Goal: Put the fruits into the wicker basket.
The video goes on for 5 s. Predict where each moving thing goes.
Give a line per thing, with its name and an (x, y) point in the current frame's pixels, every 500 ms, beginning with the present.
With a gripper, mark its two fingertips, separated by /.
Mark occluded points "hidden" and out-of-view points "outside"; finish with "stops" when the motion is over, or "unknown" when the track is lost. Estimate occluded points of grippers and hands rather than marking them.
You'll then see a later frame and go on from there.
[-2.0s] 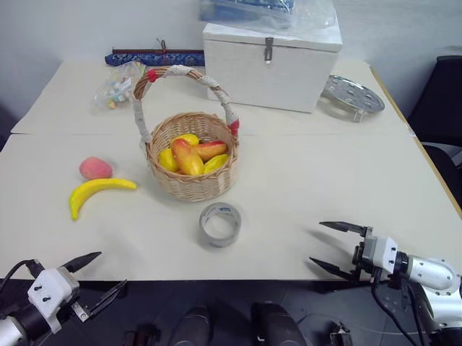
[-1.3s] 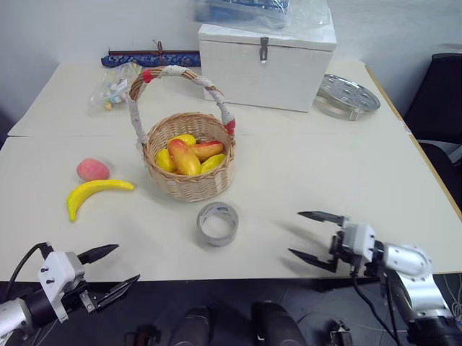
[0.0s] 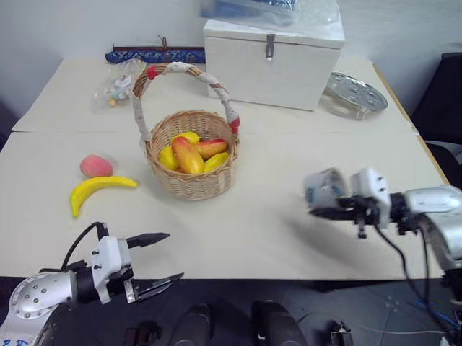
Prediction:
roll of clear tape: (325, 189) (375, 188) (352, 189) (354, 190) (352, 190) (341, 184) (341, 184) (343, 185) (344, 185) (341, 184) (341, 184)
yellow banana: (98, 190) (94, 192) (94, 192) (98, 189) (98, 189) (81, 196) (81, 196) (101, 180) (144, 146) (190, 145) (194, 146)
pink peach: (96, 167) (92, 169) (92, 169) (96, 166) (96, 166) (77, 174) (77, 174) (82, 174) (86, 172) hidden (79, 175)
wicker basket: (191, 148) (186, 149) (186, 149) (191, 147) (191, 147) (173, 150) (173, 150) (176, 149) (178, 149) (173, 150) (173, 150)
left gripper: (170, 235)/(184, 273) (189, 220)/(204, 257) (140, 213)/(165, 239) outside (35, 208)/(38, 209) (69, 208)/(75, 210) (70, 212)/(74, 213) (70, 207)/(76, 208) (104, 166)/(112, 170) (141, 153)/(153, 159) (20, 182)/(49, 193)
right gripper: (318, 199)/(308, 212) (360, 196)/(352, 207) (359, 159)/(346, 193) (261, 192)/(254, 234) (252, 175)/(243, 221) (257, 162)/(240, 194) (252, 159)/(233, 192) (260, 161)/(241, 194) (268, 161)/(247, 193) (268, 157)/(245, 187) (253, 149)/(235, 186)

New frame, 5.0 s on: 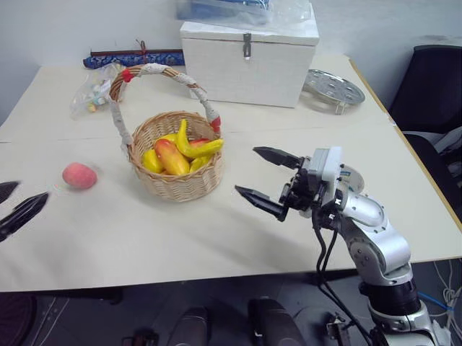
yellow banana: (194, 146) (205, 145) (199, 145) (191, 145) (193, 145) (193, 145) (198, 144) (193, 145) (191, 146) (204, 144) (243, 132)
pink peach: (79, 175) (91, 169) (82, 172) (70, 175) (78, 153) (153, 151) (165, 155) (160, 159) (157, 160) (168, 155) (208, 135)
wicker basket: (173, 150) (185, 148) (178, 149) (170, 150) (170, 150) (172, 150) (177, 149) (173, 150) (171, 151) (185, 146) (229, 129)
left gripper: (20, 182)/(49, 193) outside (33, 201)/(49, 204) (72, 169)/(93, 174) (77, 146)/(102, 159) (149, 145)/(174, 160) (147, 141)/(173, 162) (101, 149)/(125, 177) (108, 185)/(125, 218) (120, 180)/(138, 213) (137, 179)/(151, 212)
right gripper: (253, 149)/(235, 186) (233, 154)/(219, 198) (236, 152)/(221, 192) (240, 150)/(222, 187) (260, 143)/(240, 177) (270, 141)/(248, 169) (269, 140)/(247, 169) (258, 131)/(242, 163) (213, 111)/(208, 140) (214, 113)/(209, 132) (260, 108)/(251, 121)

